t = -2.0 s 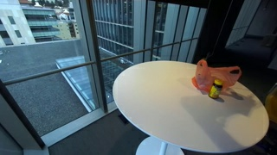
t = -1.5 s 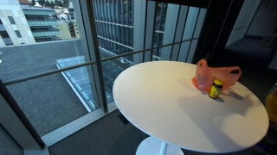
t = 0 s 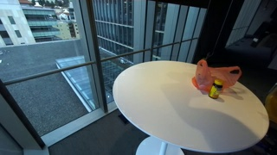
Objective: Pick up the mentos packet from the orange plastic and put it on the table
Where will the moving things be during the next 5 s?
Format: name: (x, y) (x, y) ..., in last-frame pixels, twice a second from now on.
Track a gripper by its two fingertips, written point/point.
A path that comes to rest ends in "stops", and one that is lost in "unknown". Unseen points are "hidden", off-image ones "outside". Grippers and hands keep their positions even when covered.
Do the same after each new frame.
gripper: (266, 47)/(253, 48) (256, 52)/(242, 53) (253, 53)/(239, 54) (252, 54)/(238, 54) (247, 59)/(233, 59) (234, 64)/(221, 64) (225, 68)/(213, 69) (221, 72)/(208, 73) (217, 72)/(204, 72) (214, 70)/(201, 71) (214, 68)/(201, 68)

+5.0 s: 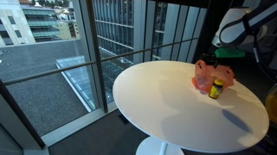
gripper: (214, 68)/(201, 68) (216, 72)/(203, 72) (215, 77)/(202, 77) (214, 77)/(200, 77) (213, 78)/(199, 78) (210, 79)/(200, 79) (206, 75)/(204, 75) (210, 71)/(205, 71) (216, 73)/(203, 73) (217, 76)/(203, 76) (216, 81)/(202, 81)

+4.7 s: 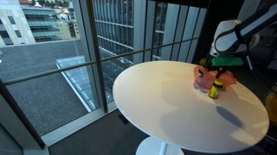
blue and white mentos packet: hidden hidden hidden hidden hidden hidden (219, 62) (223, 61) (229, 60) (232, 58) (229, 57)
orange plastic bag: (213, 79) (213, 79) (214, 79) (216, 78) (217, 75) (218, 73) (219, 71) stops
gripper: (216, 78)/(202, 78) (215, 81)/(201, 81) (211, 82)/(202, 82) (209, 81)/(203, 82) (210, 76)/(204, 76) (215, 69)/(209, 69) (221, 63)/(213, 64) (225, 61)/(218, 62) (234, 62)/(227, 63) (239, 61)/(231, 62) (235, 61)/(227, 62)

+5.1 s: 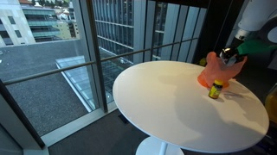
blue and white mentos packet: (228, 57) (226, 59) (224, 65) (222, 70) (218, 79) (214, 90) (210, 98) (208, 99) stops
gripper: (235, 61)/(227, 62) (233, 64)/(225, 65) (230, 73)/(224, 74) (231, 75)/(225, 77) (228, 82)/(222, 84) (221, 94)/(216, 97) (219, 100)/(214, 103) (218, 100)/(211, 104) (226, 91)/(216, 96) (240, 74)/(227, 78) (251, 61)/(238, 65)

